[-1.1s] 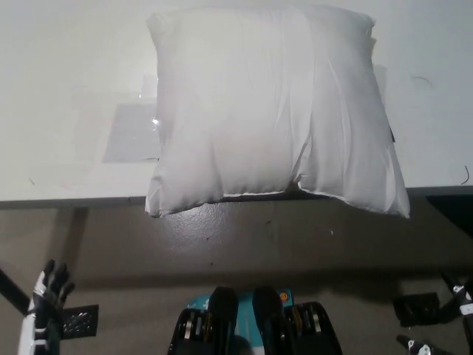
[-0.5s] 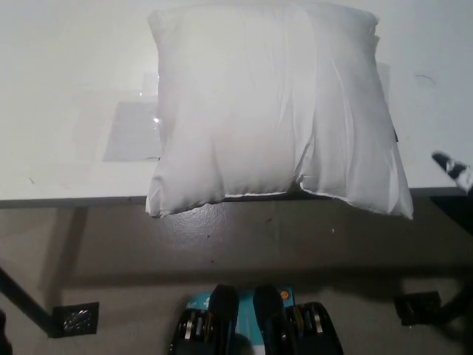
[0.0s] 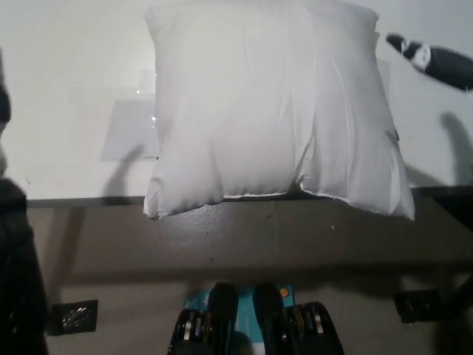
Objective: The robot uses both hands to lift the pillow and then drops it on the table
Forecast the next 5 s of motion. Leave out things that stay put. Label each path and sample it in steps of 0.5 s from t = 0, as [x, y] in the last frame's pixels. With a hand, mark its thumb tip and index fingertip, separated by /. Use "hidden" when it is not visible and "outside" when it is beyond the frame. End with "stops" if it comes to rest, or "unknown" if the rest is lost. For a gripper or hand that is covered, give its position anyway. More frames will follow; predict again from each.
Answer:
white pillow: [273, 108] [273, 108] [273, 108] [271, 107] [270, 104] [271, 101] [268, 101] [259, 98] [253, 92] [258, 64] [272, 100]
left robot hand: outside outside [76, 36]/[80, 30] [119, 91]/[119, 79] [147, 97]/[146, 91] [188, 98]/[186, 102] [184, 99]/[183, 104] [174, 100]/[175, 104] [169, 98]/[170, 100] [154, 50]/[153, 41] outside
right robot hand: [387, 38]/[469, 0] [372, 10]/[455, 0] [354, 58]/[418, 8] [328, 101]/[375, 46] [324, 108]/[362, 82] [327, 100]/[361, 79] [325, 98]/[353, 80] [316, 113]/[336, 84] [316, 104]/[336, 72] [285, 51]/[330, 0] outside

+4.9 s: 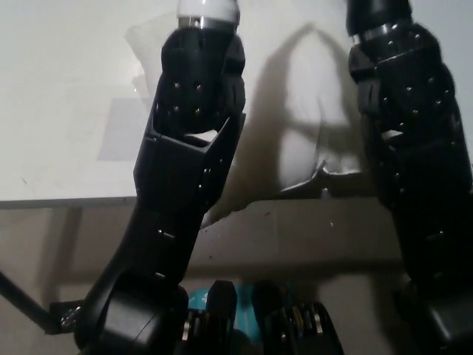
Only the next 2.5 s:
left robot hand: outside outside outside [113, 159]/[117, 128] [96, 225]/[100, 192] [77, 263]/[81, 231]
right robot hand: outside outside [309, 0]/[373, 0] [344, 152]/[399, 70] [380, 248]/[434, 163] [403, 310]/[452, 234]

